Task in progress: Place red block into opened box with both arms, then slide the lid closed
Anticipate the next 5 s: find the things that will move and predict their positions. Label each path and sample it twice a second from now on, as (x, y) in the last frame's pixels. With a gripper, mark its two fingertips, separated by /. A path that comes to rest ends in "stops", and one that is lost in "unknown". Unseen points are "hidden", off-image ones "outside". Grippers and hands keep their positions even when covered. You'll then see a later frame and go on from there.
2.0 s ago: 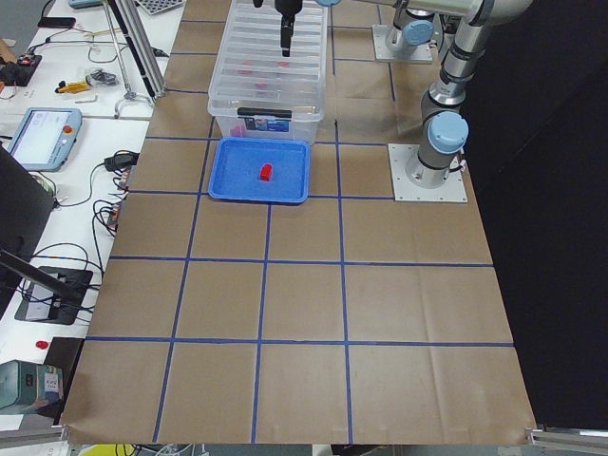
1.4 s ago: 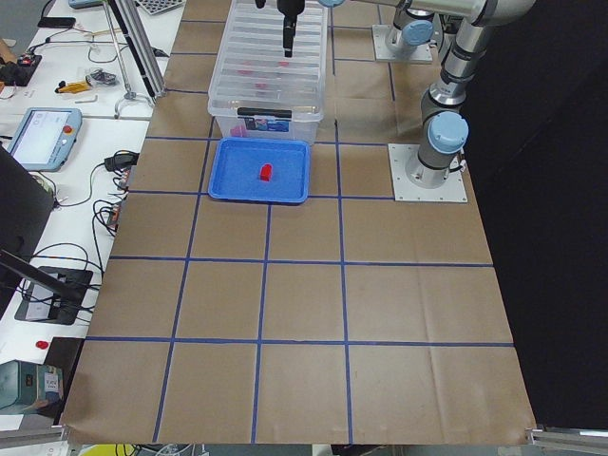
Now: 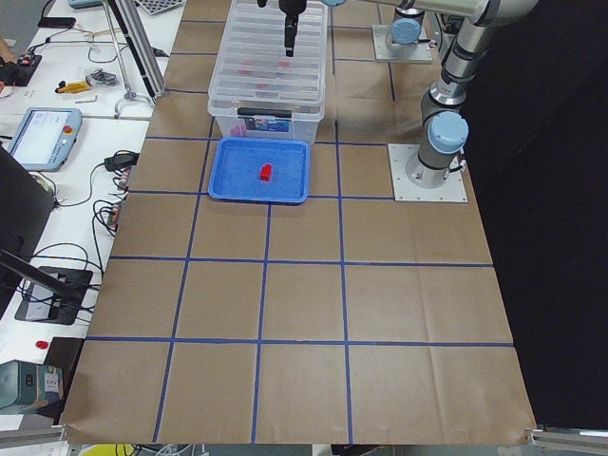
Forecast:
clear ribbed box lid: (272, 49) (272, 49) (272, 48) (272, 48) (272, 47) (272, 43) (273, 40) (273, 36) (274, 31) (274, 27) (275, 24)
robot's left gripper: (290, 56)/(293, 38) (290, 56)/(293, 38) (290, 56)/(293, 38) (290, 56)/(293, 38) (282, 65)/(286, 46) (274, 86)/(288, 68) (262, 107)/(287, 96) (252, 132)/(279, 128) (247, 146)/(274, 146) (247, 160)/(272, 162) (253, 168)/(275, 169)
robot's right gripper: outside (288, 4)/outside (290, 7)/outside (292, 7)/outside (292, 6)/outside (292, 4)/outside (293, 0)/outside outside outside outside outside

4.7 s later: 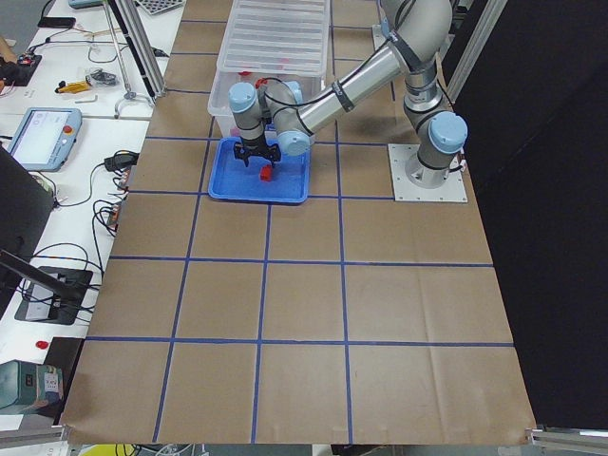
red block: (266, 172) (266, 172) (264, 165) (262, 155) (261, 137) (263, 101) (266, 90) (269, 97) (271, 104) hidden hidden
robot's left gripper: (250, 164)/(274, 166) (254, 170)/(275, 171) (258, 173)/(268, 174) (255, 165)/(264, 166) (257, 139)/(267, 140) (258, 97)/(268, 98) (265, 85)/(275, 85) (265, 94)/(274, 94) (269, 106)/(278, 105) (271, 115)/(279, 115) (269, 118)/(278, 117)

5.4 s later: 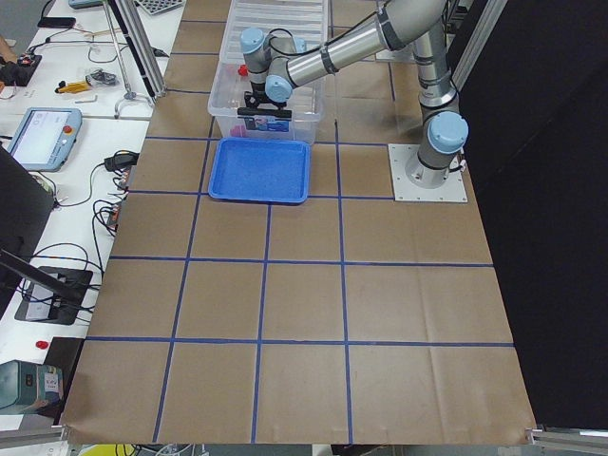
robot's left gripper: (260, 114)/(281, 113) (256, 97)/(279, 95) (254, 68)/(279, 64) (269, 52)/(296, 47) (275, 49)/(300, 38) (279, 47)/(293, 29) (283, 51)/(285, 32) (281, 59)/(284, 40) stops

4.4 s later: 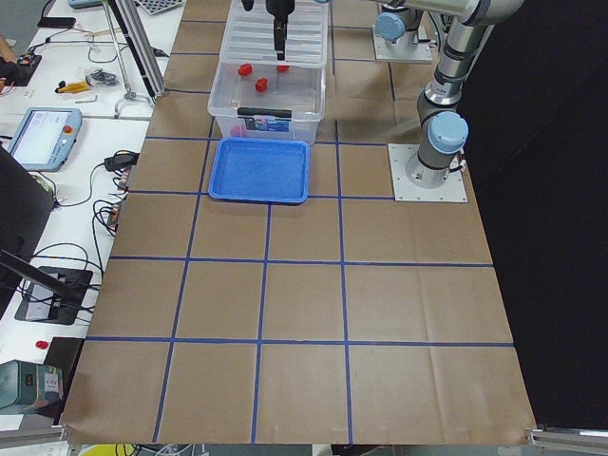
clear ribbed box lid: (275, 17) (275, 19) (275, 21) (274, 23) (274, 27) (274, 31) (273, 35) (273, 38) (272, 42) (272, 46) (272, 49)
robot's right gripper: outside outside outside outside outside outside outside outside outside (295, 1)/outside (294, 2)/outside

